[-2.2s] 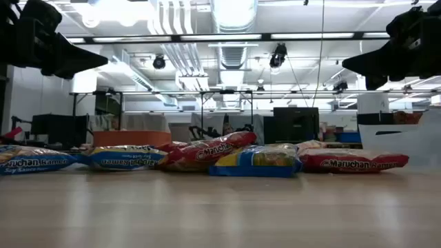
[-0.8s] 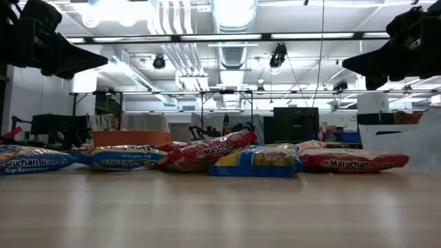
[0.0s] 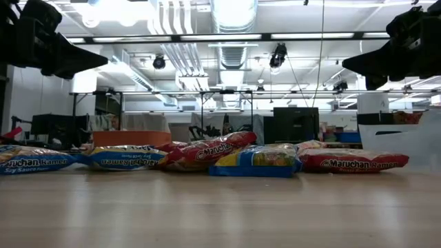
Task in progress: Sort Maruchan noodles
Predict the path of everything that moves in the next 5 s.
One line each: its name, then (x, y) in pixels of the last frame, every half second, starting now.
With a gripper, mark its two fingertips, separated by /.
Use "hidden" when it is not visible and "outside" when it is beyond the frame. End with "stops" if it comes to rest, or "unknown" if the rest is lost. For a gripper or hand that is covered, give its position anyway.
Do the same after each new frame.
robot's left gripper: (107, 62)/(107, 62) (107, 62)/(107, 62) (107, 62)/(107, 62) (107, 62)/(107, 62) (107, 62)/(107, 62) (107, 62)/(107, 62) (96, 5)/(96, 5) outside outside (171, 33)/(171, 33) (180, 129)/(180, 129)
robot's right gripper: (343, 75)/(343, 75) (343, 76)/(343, 76) (343, 75)/(343, 75) (343, 75)/(343, 75) (343, 75)/(343, 75) (343, 75)/(343, 75) (340, 71)/(340, 71) (330, 48)/(330, 48) (316, 52)/(316, 52) (299, 56)/(299, 56) (281, 83)/(281, 83)

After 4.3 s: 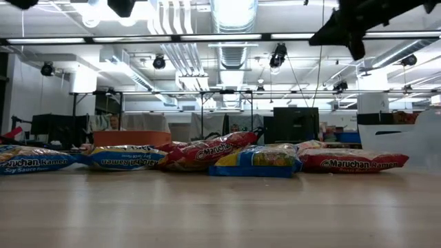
robot's left gripper: outside (180, 98)/(180, 98) (177, 141)/(177, 141) (173, 143)/(173, 143) (173, 141)/(173, 141) (171, 150)/(171, 150) (172, 154)/(172, 154) (166, 165)/(166, 165) stops
robot's right gripper: (305, 50)/(305, 50) (286, 70)/(286, 70) (276, 100)/(276, 100) (265, 108)/(265, 108) (249, 101)/(249, 101) (249, 100)/(249, 101) (242, 97)/(251, 109) (210, 118)/(225, 139) (203, 124)/(220, 143) (203, 129)/(221, 146) (201, 128)/(218, 146)

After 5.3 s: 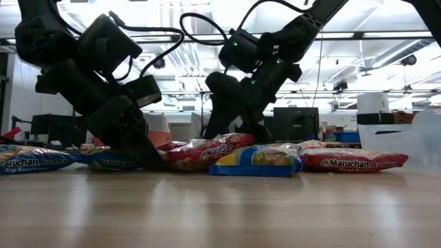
red Maruchan ramen packet: (208, 152) (208, 153) (210, 136) (259, 119) (339, 101) (408, 91) (400, 109) (397, 120) (398, 123) stops
robot's left gripper: (164, 166)/(164, 166) (165, 165)/(165, 165) (165, 138)/(165, 138) (168, 34)/(168, 34) (169, 11)/(169, 11) (174, 24)/(174, 24) (176, 27)/(176, 27) stops
robot's right gripper: (208, 138)/(223, 153) (209, 142)/(215, 149) (208, 125)/(208, 125) (244, 52)/(244, 53) (352, 55)/(351, 55) (399, 82)/(398, 82) (389, 99)/(388, 99) (387, 107)/(383, 107) (394, 108)/(383, 107) (347, 78)/(344, 79) (301, 65)/(299, 66)

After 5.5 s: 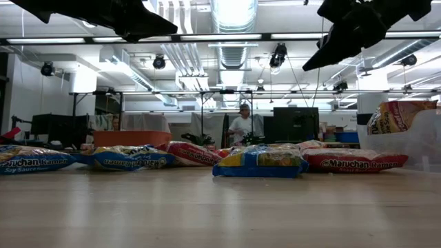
blue Maruchan ramen packet: (125, 158) (125, 158) (125, 158) (125, 158) (125, 158) (125, 158) (125, 158) (125, 158) (133, 144) (144, 122) (150, 116)
robot's left gripper: (176, 30)/(176, 30) (176, 30)/(176, 30) (176, 28)/(176, 28) (183, 33)/(183, 33) (190, 67)/(191, 66) (174, 114)/(177, 116) (150, 127)/(151, 131) (153, 144)/(156, 150) (143, 157)/(145, 161) (153, 115)/(153, 115) (159, 52)/(159, 52)
robot's right gripper: (306, 66)/(305, 67) (307, 64)/(306, 65) (297, 56)/(296, 57) (315, 5)/(313, 6) (318, 10)/(316, 11) (319, 13)/(316, 13) (319, 17)/(317, 18) stops

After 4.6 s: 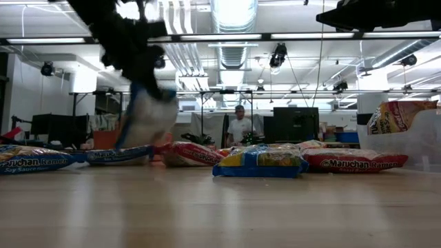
blue Maruchan ramen packet: (147, 117) (150, 116) (154, 115) (157, 117) (158, 128) (158, 135) (158, 135) (157, 136) (156, 139) stops
robot's left gripper: (159, 92)/(159, 92) (159, 50)/(159, 50) (155, 79)/(155, 79) (162, 100)/(162, 100) (163, 116)/(163, 116) (164, 121)/(165, 121) (165, 105)/(170, 104) (152, 128)/(154, 128) (156, 141)/(157, 141) (170, 101)/(170, 101) (192, 66)/(192, 66)
robot's right gripper: (319, 18)/(317, 18) (319, 18)/(317, 18) (319, 18)/(317, 18) (319, 19)/(317, 19) (317, 26)/(316, 26) (317, 26)/(316, 26) (318, 26)/(316, 26) (318, 30)/(316, 31) (318, 30)/(316, 31) (316, 32)/(315, 33) (312, 70)/(311, 72)

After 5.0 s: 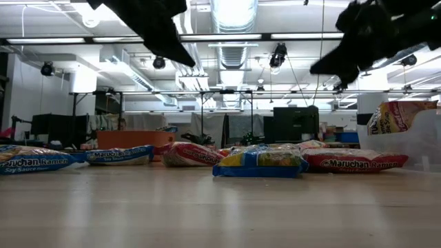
robot's left gripper: (192, 66)/(192, 66) (199, 119)/(199, 119) (244, 121)/(244, 121) (239, 133)/(242, 134) (225, 143)/(239, 136) (231, 156)/(245, 150) (231, 158)/(244, 152) (236, 156)/(239, 154) (240, 144)/(240, 144) (245, 87)/(245, 87) (241, 53)/(241, 53)
robot's right gripper: (312, 70)/(311, 72) (305, 71)/(304, 73) (302, 73)/(302, 75) (302, 81)/(301, 83) (302, 82)/(301, 84) (302, 82)/(302, 84) (302, 83)/(302, 85) (302, 83)/(302, 85) (302, 83)/(302, 85) (303, 85)/(303, 87) (307, 92)/(306, 94)

